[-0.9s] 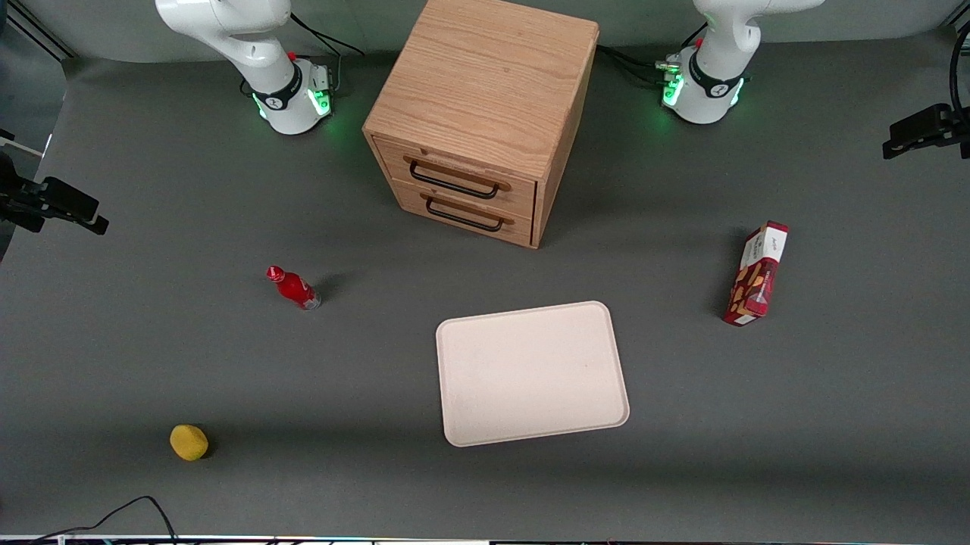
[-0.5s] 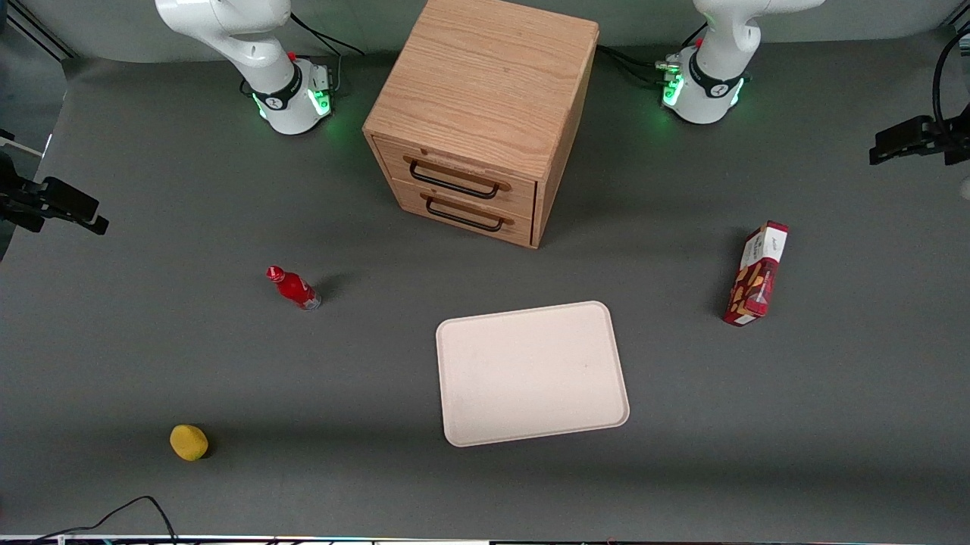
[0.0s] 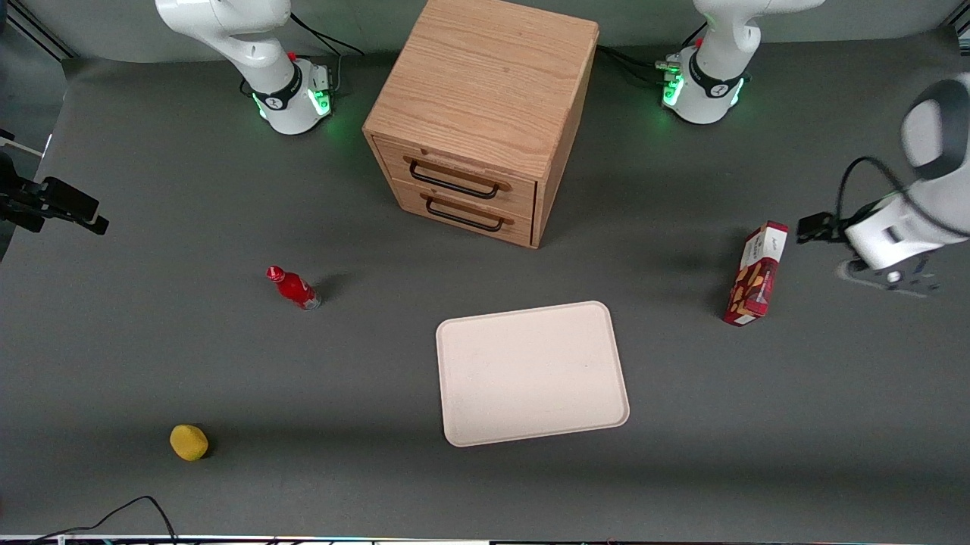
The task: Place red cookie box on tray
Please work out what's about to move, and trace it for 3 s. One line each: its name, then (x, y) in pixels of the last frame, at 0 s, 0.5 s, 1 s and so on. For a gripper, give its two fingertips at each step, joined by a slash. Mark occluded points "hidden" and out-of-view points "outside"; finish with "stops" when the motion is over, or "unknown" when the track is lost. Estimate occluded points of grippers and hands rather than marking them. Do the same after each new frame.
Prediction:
red cookie box: (756, 274) (757, 274) (769, 278) (803, 264) (661, 302) (611, 350) (609, 354)
right gripper: (843, 271)/(879, 280) (749, 269)/(775, 278) (759, 275)/(784, 283) (804, 270)/(831, 275) (654, 314)/(683, 311) (604, 357)/(629, 354) (605, 357)/(632, 354)

